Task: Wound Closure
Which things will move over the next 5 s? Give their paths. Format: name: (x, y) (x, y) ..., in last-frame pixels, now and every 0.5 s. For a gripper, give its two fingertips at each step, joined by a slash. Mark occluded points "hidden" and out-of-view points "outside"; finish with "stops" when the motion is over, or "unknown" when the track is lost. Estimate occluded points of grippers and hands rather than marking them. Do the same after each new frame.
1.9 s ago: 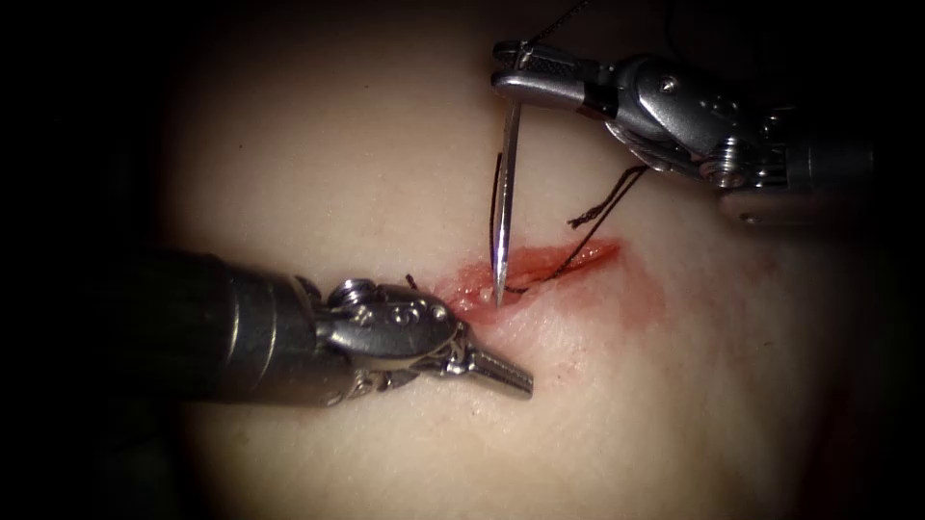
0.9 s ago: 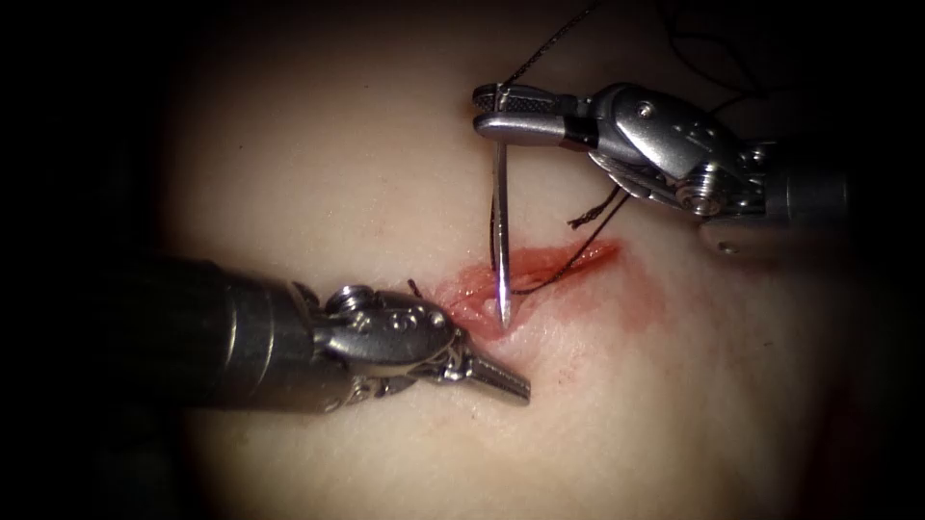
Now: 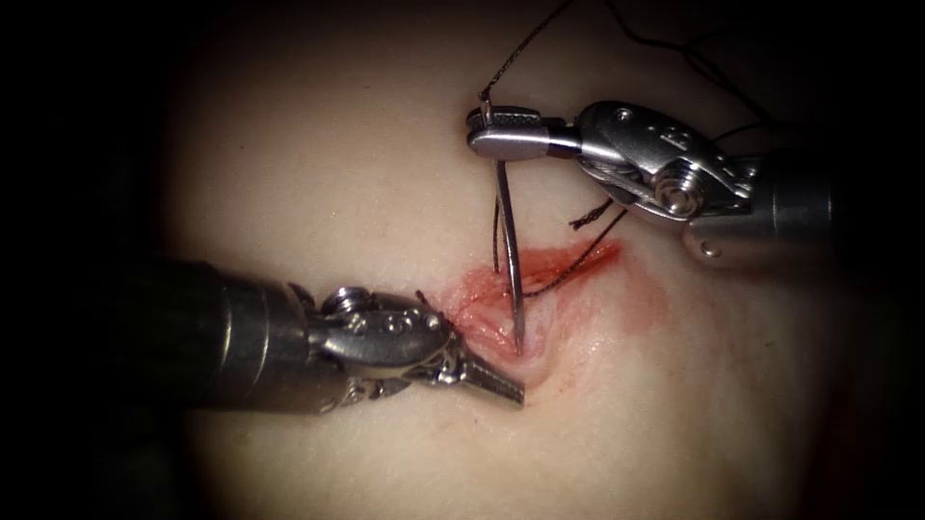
curved suture needle: (509, 222) (510, 235) (508, 243) (505, 237) (500, 224) (503, 215) (483, 230) (484, 234) (487, 240) (493, 247) (495, 252)
black suture thread: (639, 110) (637, 113) (634, 117) (628, 116) (619, 113) (619, 105) (607, 123) (610, 122) (614, 122) (619, 125) (625, 129)
left gripper: (523, 389)/(520, 402) (519, 389)/(515, 403) (512, 388)/(508, 401) (512, 394)/(508, 408) (517, 406)/(513, 420) (519, 396)/(515, 410) (512, 390)/(509, 406) (508, 390)/(504, 403) (504, 389)/(500, 401) stops
right gripper: (470, 120)/(470, 142) (464, 130)/(464, 152) (458, 138)/(457, 162) (450, 131)/(448, 159) (441, 117)/(438, 149) (442, 103)/(439, 136) (425, 129)/(422, 160) (425, 136)/(424, 168) (427, 143)/(428, 174) (436, 147)/(437, 175) (443, 151)/(444, 175)

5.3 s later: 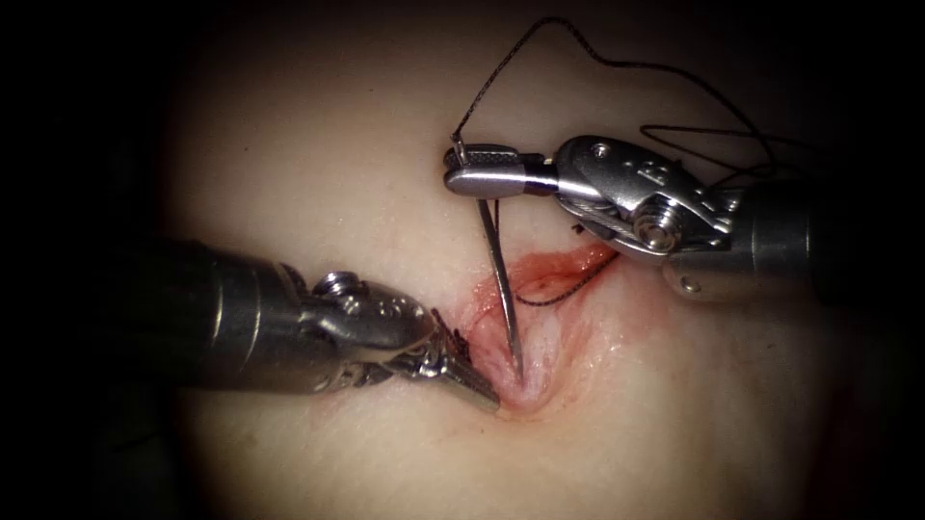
curved suture needle: (497, 257) (508, 267) (506, 277) (506, 277) (505, 279) (504, 286) (503, 289) (503, 295) (500, 282) (509, 266) (515, 228)
black suture thread: (627, 133) (637, 145) (642, 152) (644, 153) (646, 157) (649, 163) (647, 168) (647, 172) (646, 160) (650, 149) (653, 123)
left gripper: (500, 396)/(496, 410) (502, 387)/(497, 401) (509, 375)/(503, 389) (510, 378)/(504, 393) (509, 378)/(504, 393) (507, 376)/(503, 390) (504, 371)/(500, 386) (504, 370)/(499, 384) (500, 345)/(494, 360) (452, 231)/(448, 248) (458, 417)/(451, 435)
right gripper: (445, 157)/(447, 181) (464, 172)/(462, 192) (470, 178)/(468, 200) (470, 181)/(469, 201) (471, 185)/(471, 205) (474, 192)/(474, 211) (473, 195)/(473, 214) (476, 201)/(476, 218) (470, 185)/(471, 205) (480, 166)/(481, 188) (487, 123)/(488, 144)

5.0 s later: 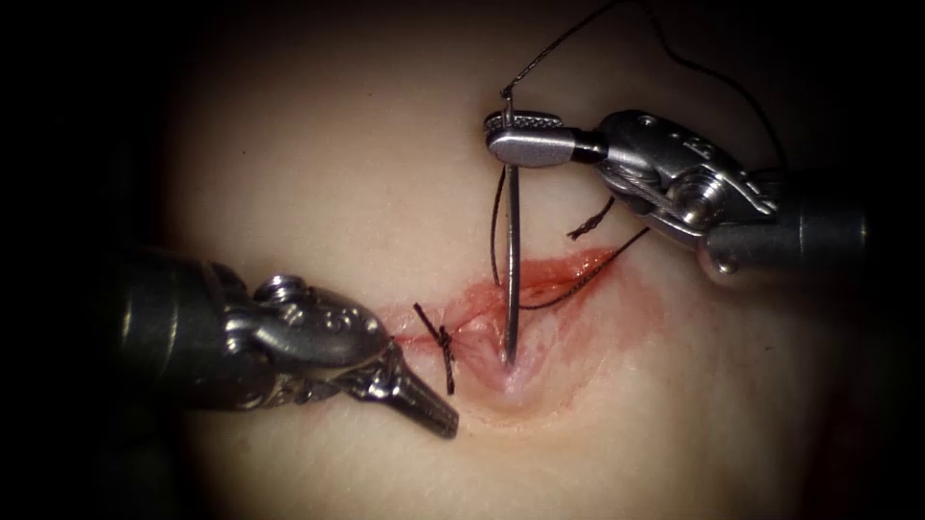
curved suture needle: (515, 228) (506, 237) (505, 242) (505, 247) (506, 251) (491, 254) (477, 257) (478, 262) (480, 267) (481, 272) (495, 293)
black suture thread: (653, 123) (645, 124) (644, 128) (646, 134) (647, 139) (640, 138) (633, 137) (632, 139) (630, 141) (629, 143) (631, 195)
left gripper: (458, 417)/(451, 435) (494, 410)/(488, 424) (502, 412)/(496, 425) (502, 416)/(496, 428) (502, 420)/(496, 432) (503, 422)/(497, 434) (504, 425)/(499, 436) (502, 426)/(496, 438) (499, 428)/(493, 439) (496, 429)/(490, 441) (498, 413)/(492, 427)
right gripper: (487, 123)/(488, 144) (473, 132)/(475, 154) (471, 140)/(475, 160) (472, 146)/(478, 165) (473, 153)/(481, 170) (455, 156)/(464, 173) (438, 159)/(447, 175) (437, 164)/(445, 180) (436, 169)/(444, 185) (435, 173)/(442, 191) (446, 217)/(454, 235)

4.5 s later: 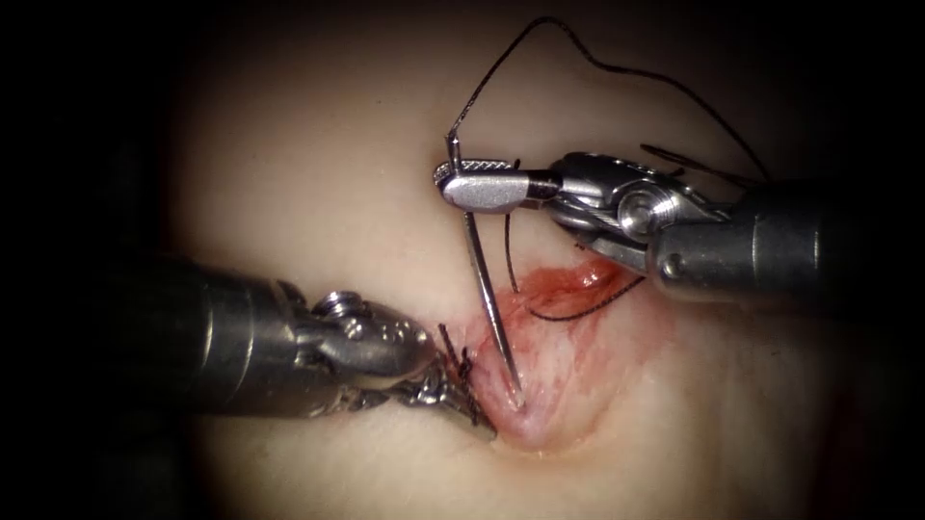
curved suture needle: (481, 272) (495, 293) (509, 315) (513, 293) (510, 242) (507, 191) (510, 182) (510, 177) (513, 186) (517, 197) (518, 210)
black suture thread: (629, 143) (631, 195) (632, 247) (626, 242) (613, 199) (601, 156) (596, 168) (593, 170) (599, 157) (607, 140) (618, 133)
left gripper: (496, 429)/(490, 441) (498, 413)/(492, 427) (501, 396)/(494, 414) (487, 360)/(482, 392) (463, 309)/(461, 363) (439, 259)/(441, 335) (419, 221)/(429, 298) (417, 215)/(430, 291) (419, 217)/(432, 293) stops
right gripper: (435, 173)/(442, 191) (446, 217)/(454, 235) (458, 260)/(465, 279) (494, 225)/(491, 256) (547, 137)/(528, 189) (600, 49)/(564, 121) (535, 138)/(481, 198) (544, 134)/(481, 198) (523, 130)/(475, 182) (490, 133)/(462, 168) (465, 137)/(454, 158)

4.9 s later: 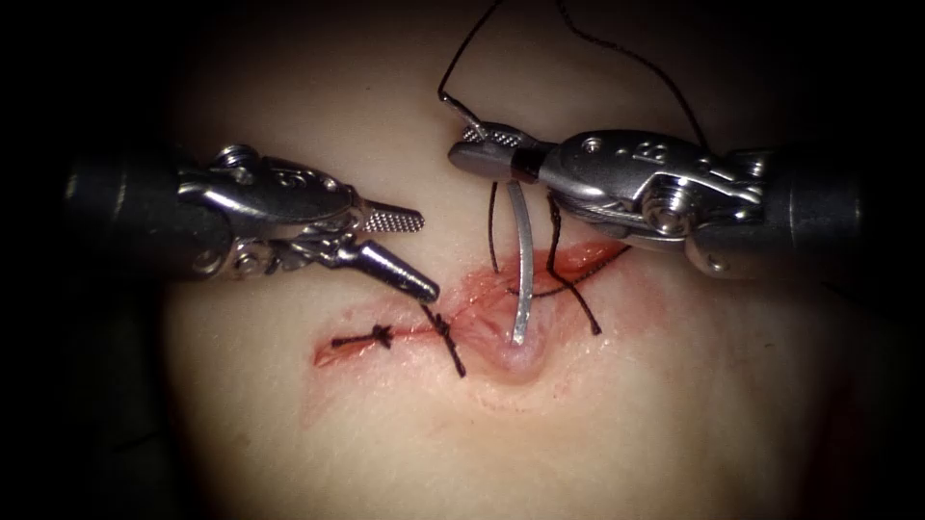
curved suture needle: (520, 207) (509, 224) (507, 236) (517, 242) (520, 247) (525, 252) (535, 257) (532, 255) stops
black suture thread: (613, 127) (640, 154) (658, 176) (661, 188) (661, 198) (664, 208) (674, 216) stops
left gripper: (422, 221)/(437, 296) (425, 226)/(437, 295) (427, 230)/(438, 295) (428, 234)/(439, 295) (430, 236)/(439, 295) (431, 238)/(439, 295) (431, 237)/(439, 295) (430, 239)/(435, 287) (437, 270)/(433, 289) (502, 392)/(495, 413) (520, 402)/(514, 420)
right gripper: (464, 134)/(451, 156) (468, 147)/(465, 168) (475, 161)/(479, 178) (482, 175)/(487, 186) (485, 187)/(489, 196) (490, 198)/(494, 205) (499, 205)/(504, 213) stops

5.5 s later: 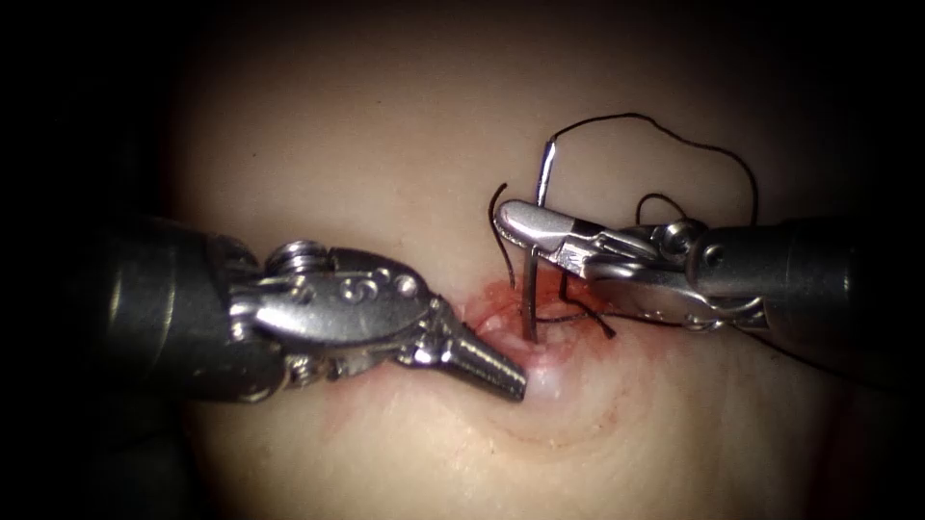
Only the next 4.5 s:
curved suture needle: (532, 254) (532, 259) (533, 261) (532, 258) (534, 253) (545, 261) (556, 269) (559, 260) (517, 250) (490, 240)
black suture thread: (673, 221) (672, 224) (672, 228) (674, 224) (676, 218) (683, 220) (690, 222) (690, 204) (664, 187) (650, 173)
left gripper: (526, 380)/(519, 399) (530, 383)/(525, 403) (532, 378)/(525, 399) (525, 390)/(519, 409) (522, 402)/(515, 421) (519, 406)/(512, 423) (515, 410)/(509, 426) (509, 413)/(504, 427) (519, 415)/(513, 431) (521, 413)/(514, 428)
right gripper: (494, 209)/(499, 217) (493, 214)/(497, 221) (496, 221)/(499, 228) (495, 216)/(499, 224) (495, 210)/(499, 217) (503, 220)/(507, 227) (511, 229)/(514, 236) (511, 214)/(514, 220) (470, 201)/(473, 209) (439, 191)/(442, 200)

